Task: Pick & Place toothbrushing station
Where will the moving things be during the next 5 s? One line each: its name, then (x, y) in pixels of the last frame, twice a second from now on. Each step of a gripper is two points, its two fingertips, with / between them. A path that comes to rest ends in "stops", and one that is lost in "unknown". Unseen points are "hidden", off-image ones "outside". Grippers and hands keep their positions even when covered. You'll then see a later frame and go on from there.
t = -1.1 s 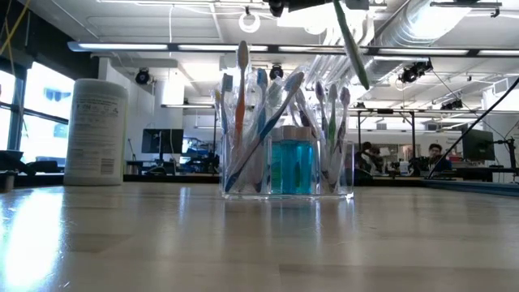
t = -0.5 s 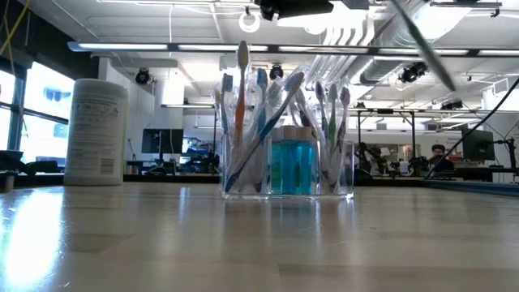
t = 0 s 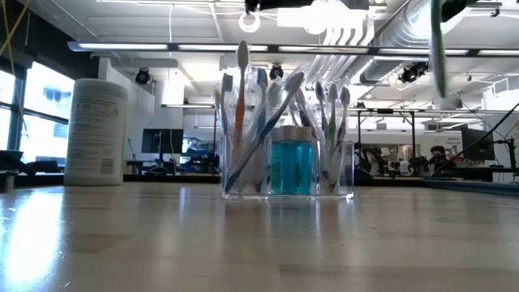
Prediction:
green toothbrush in clear wrapper: (436, 29) (391, 26) (353, 49) (333, 87) (326, 108) (322, 124) (322, 122) stops
robot's left gripper: (312, 3)/outside outside (306, 6)/outside (306, 6)/outside (304, 11)/outside (302, 14)/outside (299, 22)/outside (261, 20)/outside (211, 27)/(217, 14) (180, 25)/(180, 25) (146, 20)/(146, 20)
robot's right gripper: outside outside outside/(348, 1) (328, 6)/(327, 7) (314, 40)/(313, 41) (306, 77)/(305, 78) (310, 75)/(304, 87) (333, 52)/(326, 67) (388, 36)/(377, 51) (399, 47)/(399, 48) (419, 27)/(419, 27)

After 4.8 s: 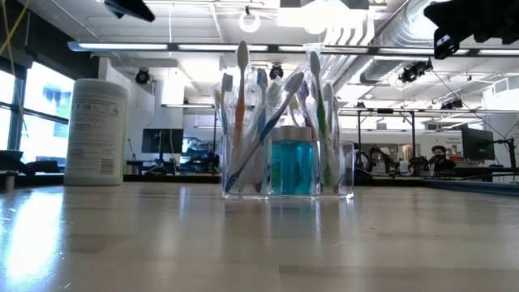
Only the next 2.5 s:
robot's left gripper: (158, 17)/(158, 17) (123, 48)/(123, 48) (118, 76)/(118, 76) (121, 66)/(121, 66) stops
robot's right gripper: (421, 14)/(421, 14) (415, 53)/(415, 53) (423, 48)/(423, 48) outside (462, 26)/(462, 26) (439, 57)/(439, 57)

